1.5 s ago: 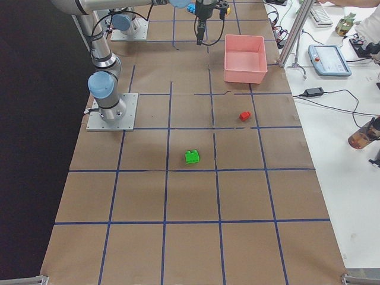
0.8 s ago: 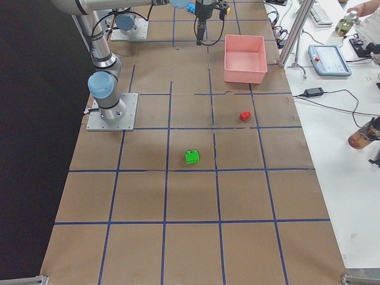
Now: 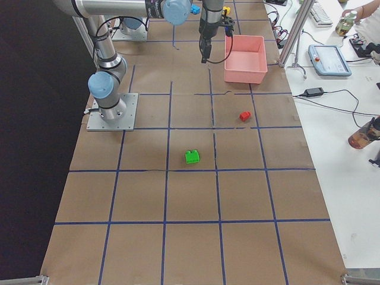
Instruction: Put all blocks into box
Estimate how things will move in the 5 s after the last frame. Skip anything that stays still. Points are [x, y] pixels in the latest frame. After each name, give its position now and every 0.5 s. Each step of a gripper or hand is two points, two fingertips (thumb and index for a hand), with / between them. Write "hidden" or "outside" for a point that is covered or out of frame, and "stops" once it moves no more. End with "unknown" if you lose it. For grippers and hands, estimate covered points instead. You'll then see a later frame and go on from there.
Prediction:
green block: [192, 157] [192, 157] [192, 157] [192, 157] [192, 157] [192, 158] [196, 159] [206, 156] [226, 137] [240, 105] [243, 87]
blue block: [194, 9] [194, 9] [194, 9] [194, 9] [194, 9] [194, 9] [199, 6] [211, 3] [227, 8] [240, 21] hidden
robot's left gripper: outside outside outside/[195, 4] [196, 9]/[190, 13] [194, 11]/[188, 15] [193, 12]/[189, 15] [196, 10]/[192, 13] [210, 5]/[205, 9] [226, 9]/[222, 12] [239, 23]/[235, 26] [244, 38]/[240, 42]
robot's right gripper: [203, 51]/[204, 65] [202, 90]/[206, 107] [198, 125]/[203, 143] [195, 140]/[199, 157] [191, 151]/[193, 167] [190, 152]/[192, 168] [191, 156]/[192, 166] [202, 155]/[204, 166] [225, 134]/[229, 145] [239, 102]/[241, 111] [241, 80]/[243, 89]

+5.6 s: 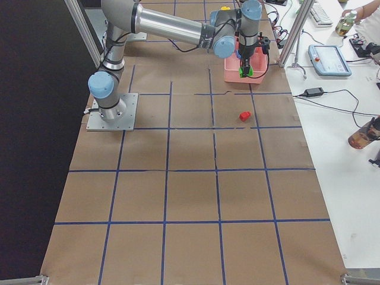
green block: [246, 72] [244, 60] [242, 53] [241, 57] [240, 61] [240, 61] [240, 61] [240, 61] hidden hidden hidden
red block: [245, 116] [245, 116] [245, 116] [245, 116] [245, 116] [245, 116] [245, 116] [246, 115] [251, 110] [256, 106] [256, 88]
yellow block: [225, 10] hidden hidden hidden [225, 10] [227, 9] [228, 9] [232, 9] [241, 12] [251, 16] [249, 30]
robot's left gripper: [244, 36]/[238, 42] [242, 15]/[239, 22] [233, 8]/[232, 15] [229, 6]/[228, 13] [228, 7]/[224, 13] [226, 10]/[222, 15] [226, 13]/[223, 16] [230, 10]/[228, 14] [240, 13]/[238, 17] [250, 18]/[248, 22] [247, 35]/[244, 40]
robot's right gripper: [243, 69]/[244, 77] [245, 55]/[244, 62] [241, 50]/[240, 57] [241, 52]/[240, 60] [252, 61]/[252, 72] [249, 89]/[255, 101] [243, 103]/[253, 114] [243, 109]/[252, 119] [245, 113]/[249, 118] [258, 105]/[261, 109] [263, 85]/[265, 90]

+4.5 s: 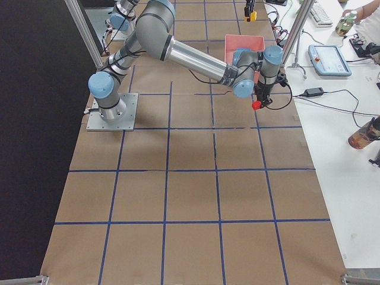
red block: [256, 105] [256, 87] [255, 68] [248, 56] [244, 59] hidden hidden hidden hidden hidden hidden
yellow block: [252, 16] [248, 32] [245, 47] [244, 53] stops
human hand: [348, 15]/[343, 15] [351, 18]/[349, 20] [354, 21]/[355, 24] [354, 22]/[355, 25] [354, 22]/[355, 25] [354, 22]/[355, 25] [354, 22]/[355, 25] [354, 22]/[355, 25] [354, 22]/[355, 25] [351, 20]/[351, 23] [338, 12]/[336, 13]
robot's left gripper: [250, 19]/[248, 24] [247, 36]/[243, 41] [241, 25]/[235, 32] [225, 8]/[220, 15] outside/[202, 4] outside outside stops
robot's right gripper: [259, 103]/[261, 108] [263, 83]/[265, 88] [261, 67]/[261, 71] [252, 56]/[251, 60] [248, 54]/[247, 64] [248, 53]/[247, 63] [247, 53]/[250, 63] [250, 50]/[256, 60] [243, 48]/[247, 59] [220, 39]/[222, 50] [206, 40]/[206, 51]

